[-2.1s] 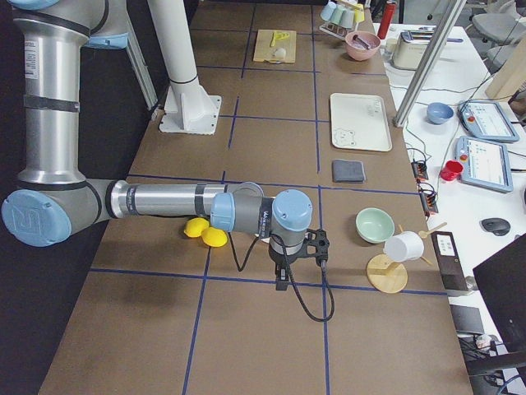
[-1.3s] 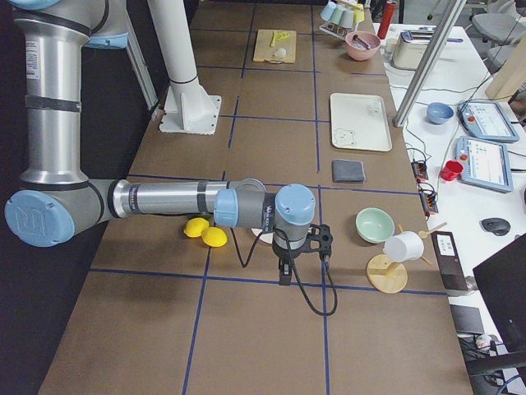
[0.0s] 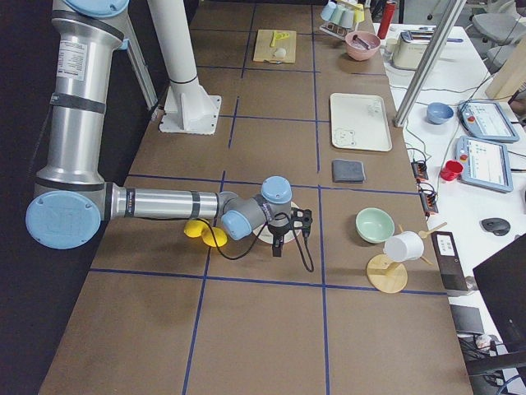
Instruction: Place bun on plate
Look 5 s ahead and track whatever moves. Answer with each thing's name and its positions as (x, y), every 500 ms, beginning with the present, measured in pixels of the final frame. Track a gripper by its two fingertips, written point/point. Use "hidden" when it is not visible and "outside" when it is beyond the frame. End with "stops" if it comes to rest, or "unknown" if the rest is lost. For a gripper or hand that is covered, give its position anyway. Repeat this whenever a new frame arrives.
round cream plate: (276, 222) (276, 222) (276, 222) (276, 218) (278, 198) (284, 152) (290, 111) (283, 114) stops
robot's left gripper: outside outside outside outside outside outside outside outside outside outside (290, 6)/(290, 12)
robot's right gripper: (282, 231)/(279, 254) (278, 234)/(275, 255) (275, 235)/(273, 253) (272, 241)/(271, 245) (272, 220)/(272, 221) (291, 151)/(291, 153) (281, 124)/(281, 124) (275, 126)/(275, 126) (278, 120)/(275, 129) (292, 114)/(287, 130) (303, 125)/(303, 141)

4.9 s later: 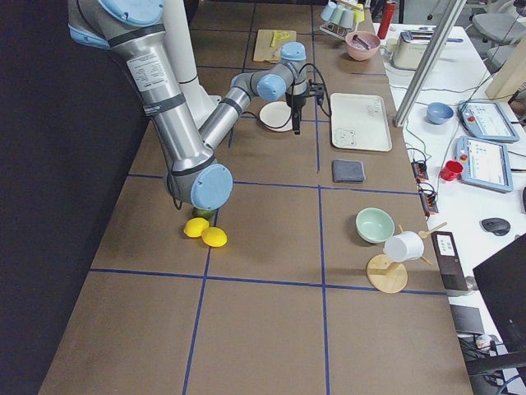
robot's left gripper: (293, 1)/(292, 8) (285, 19)/(285, 26) (281, 39)/(281, 46) (280, 46)/(279, 54) (280, 50)/(279, 58) (279, 51)/(279, 59) (279, 52)/(278, 58) (278, 53)/(278, 57) (278, 54)/(278, 56) (278, 50)/(278, 53) (276, 62)/(276, 65)
robot's right gripper: (300, 120)/(299, 135) (309, 153)/(314, 171) (304, 199)/(313, 222) (286, 225)/(293, 252) (282, 229)/(288, 256) (282, 229)/(288, 256) (283, 227)/(289, 254) (285, 224)/(291, 251) stops

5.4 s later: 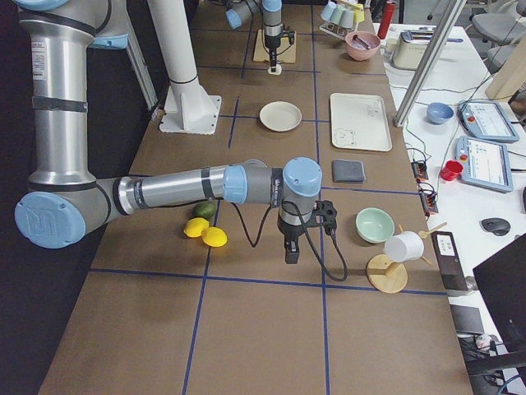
small white bun: (275, 70) (275, 88) (275, 106) (275, 115) stops
robot's left gripper: (269, 79)/(269, 82) (261, 96)/(261, 99) (265, 110)/(265, 113) (272, 115)/(273, 118) (273, 115)/(273, 119) (275, 109)/(276, 119) (288, 81)/(289, 92) (297, 43)/(296, 54) (305, 13)/(301, 22) outside/(304, 1) outside/(295, 1)
robot's right gripper: (286, 243)/(289, 271) (285, 261)/(288, 291) (285, 261)/(289, 291) (286, 261)/(290, 290) (286, 260)/(290, 290) (286, 260)/(290, 290) (287, 260)/(291, 290) (290, 259)/(296, 289) (295, 253)/(300, 282) stops

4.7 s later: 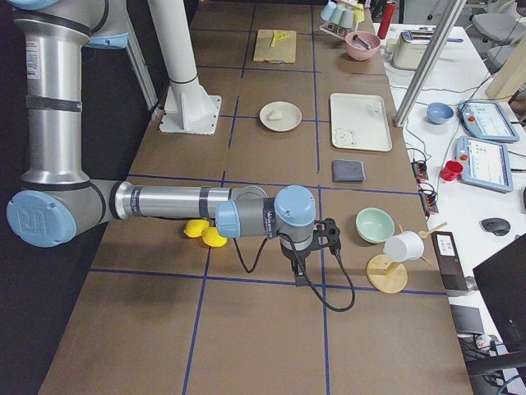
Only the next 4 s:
robot's right gripper: (294, 251)/(299, 280) (294, 249)/(299, 279) (294, 249)/(299, 279) (294, 249)/(299, 279) (293, 249)/(298, 278) (291, 247)/(295, 277) (284, 254)/(286, 284) stops

